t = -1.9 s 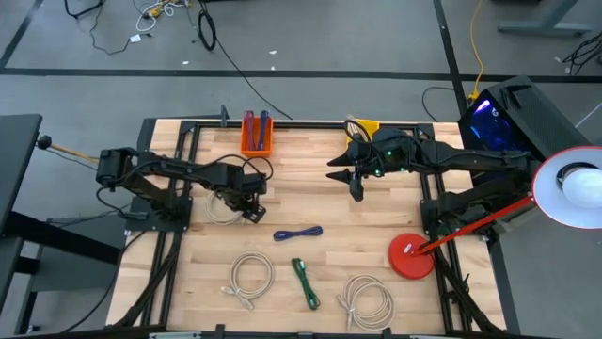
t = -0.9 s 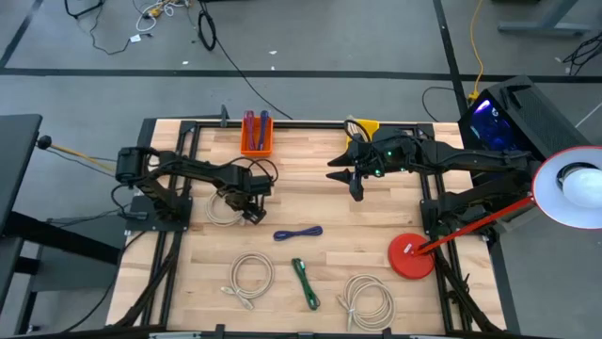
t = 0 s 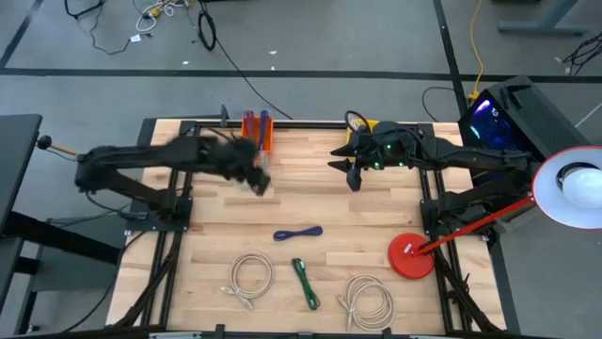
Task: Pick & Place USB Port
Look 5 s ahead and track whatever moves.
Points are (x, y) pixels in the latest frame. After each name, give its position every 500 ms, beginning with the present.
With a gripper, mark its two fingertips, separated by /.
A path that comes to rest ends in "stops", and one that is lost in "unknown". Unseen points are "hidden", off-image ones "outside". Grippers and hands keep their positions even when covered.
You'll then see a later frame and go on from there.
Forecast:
coiled beige USB cable: (250, 177) (256, 109) (290, 116) (304, 120) (305, 121) (306, 122) (308, 123) (309, 123) (313, 115) (317, 106) (321, 97)
robot's left gripper: (265, 174)/(267, 175) (266, 115)/(267, 117) (298, 120)/(298, 123) (311, 124)/(311, 126) (314, 129)/(314, 131) (310, 123)/(311, 125) (315, 124)/(315, 126) (315, 126)/(315, 127) (314, 124)/(314, 125) (315, 126)/(316, 131) (315, 132)/(315, 134)
robot's right gripper: (328, 163)/(331, 154) (321, 145)/(323, 135) (316, 143)/(317, 132) (314, 151)/(316, 140) (317, 144)/(320, 133) (323, 149)/(325, 137) (318, 151)/(320, 137) (310, 152)/(312, 138) (309, 140)/(309, 138) (314, 126)/(315, 125) (326, 116)/(327, 115)

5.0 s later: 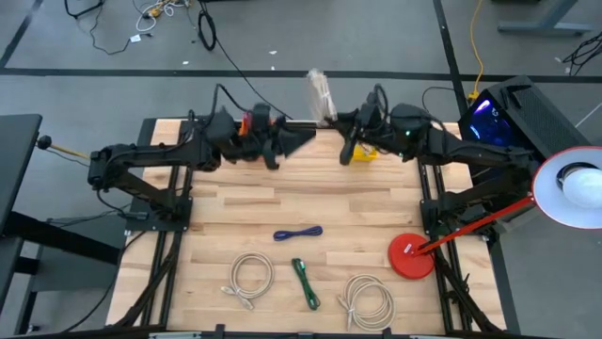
coiled beige USB cable: (321, 97) (337, 102) (353, 106) (360, 116) (361, 122) (361, 128) (360, 131) (358, 132) stops
robot's left gripper: (315, 132)/(315, 134) (316, 136)/(315, 140) (316, 147)/(313, 152) stops
robot's right gripper: (326, 116)/(327, 115) (335, 118)/(336, 117) (353, 115)/(354, 114) (365, 125)/(366, 125) (369, 135)/(369, 134) (369, 136)/(370, 136) (362, 140)/(363, 139) (359, 143)/(359, 142) (358, 140)/(359, 140) stops

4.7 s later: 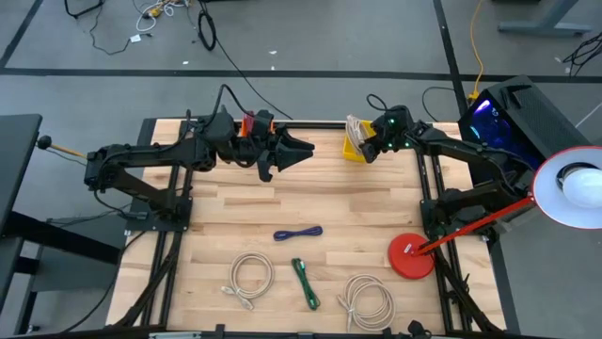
bundled blue USB cable: (298, 233) (298, 233) (298, 233) (298, 233) (298, 233) (298, 233) (298, 233) (298, 233) (297, 232) (292, 205) (295, 152)
robot's left gripper: (314, 147)/(312, 153) (314, 146)/(312, 152) (314, 146)/(312, 152) (314, 145)/(312, 150) (312, 147)/(311, 152) (277, 183)/(281, 189) (277, 212)/(280, 219) (284, 229)/(286, 236) (283, 234)/(285, 240) (282, 218)/(282, 218) (285, 160)/(285, 160)
robot's right gripper: (359, 146)/(365, 142) (357, 142)/(363, 137) (363, 141)/(369, 135) (367, 132)/(372, 125) (347, 168)/(346, 158) (332, 179)/(329, 168) (327, 183)/(324, 172) (328, 180)/(325, 169) (330, 179)/(326, 168) (328, 173)/(326, 162) (326, 163)/(327, 152)

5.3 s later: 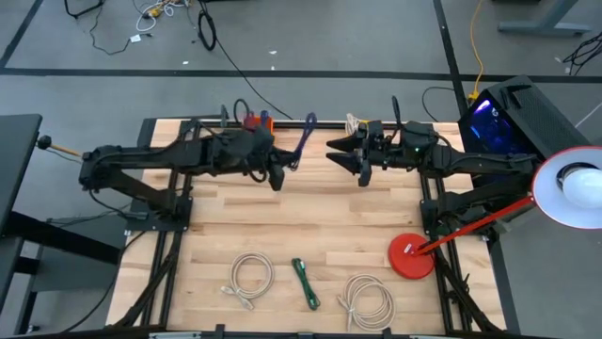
bundled blue USB cable: (303, 141) (322, 153) (323, 153) (309, 138) (295, 123) (279, 114) (265, 118) (264, 118) (262, 123) stops
robot's left gripper: (296, 156)/(296, 156) (316, 169)/(316, 169) (316, 165)/(316, 165) (309, 151)/(312, 156) (293, 135)/(297, 143) (289, 147)/(292, 156) (287, 153)/(290, 162) (288, 154)/(290, 164) (288, 157)/(290, 166) (288, 165)/(289, 174) (288, 166)/(289, 175)
robot's right gripper: (326, 154)/(327, 144) (319, 153)/(320, 143) (320, 145)/(320, 144) (323, 134)/(323, 133) (305, 119)/(305, 118) (275, 108)/(276, 107) (259, 114)/(259, 114) (266, 112)/(266, 112) (257, 121)/(257, 121) (258, 117)/(258, 116) (256, 118)/(259, 116)

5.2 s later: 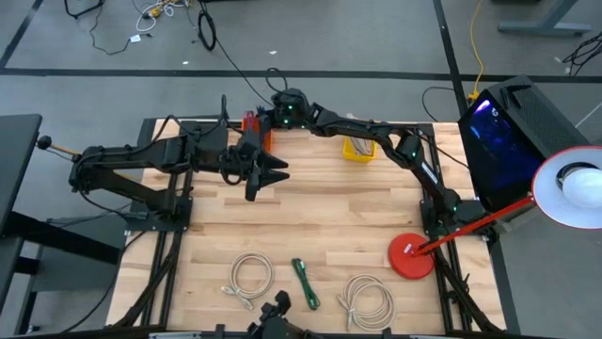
robot's left gripper: (288, 166)/(289, 175) (288, 166)/(289, 175) (288, 166)/(289, 175) (288, 166)/(289, 175) (285, 162)/(287, 172) (265, 177)/(269, 186) (246, 185)/(251, 194) (245, 221)/(249, 229) (240, 248)/(244, 256) (239, 258)/(243, 265) (248, 255)/(249, 256)
robot's right gripper: (256, 116)/(261, 114) (253, 114)/(258, 112) (253, 118)/(259, 115) (256, 117)/(262, 113) (253, 132)/(258, 128) (275, 166)/(277, 157) (312, 178)/(314, 169) (318, 177)/(321, 167) stops

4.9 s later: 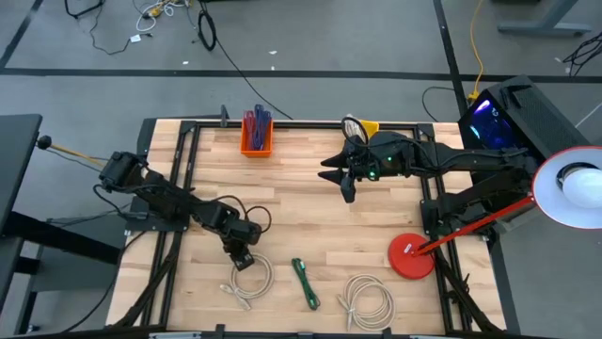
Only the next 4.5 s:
coiled beige USB cable: (250, 278) (271, 227) (286, 179) (293, 150) (296, 142) (299, 137) (303, 128) (323, 118) (364, 113) (375, 124)
robot's left gripper: (244, 258)/(244, 259) (262, 220)/(263, 221) (273, 159)/(274, 160) (274, 139)/(275, 140) (277, 131)/(278, 132) (277, 131)/(280, 133) (274, 127)/(280, 133) stops
robot's right gripper: (319, 174)/(321, 165) (321, 171)/(324, 162) (319, 167)/(322, 158) (318, 151)/(321, 143) (307, 151)/(309, 144) (306, 147)/(307, 146) (310, 136)/(310, 135) (335, 111)/(336, 110) (381, 112)/(383, 111) (383, 128)/(385, 127)

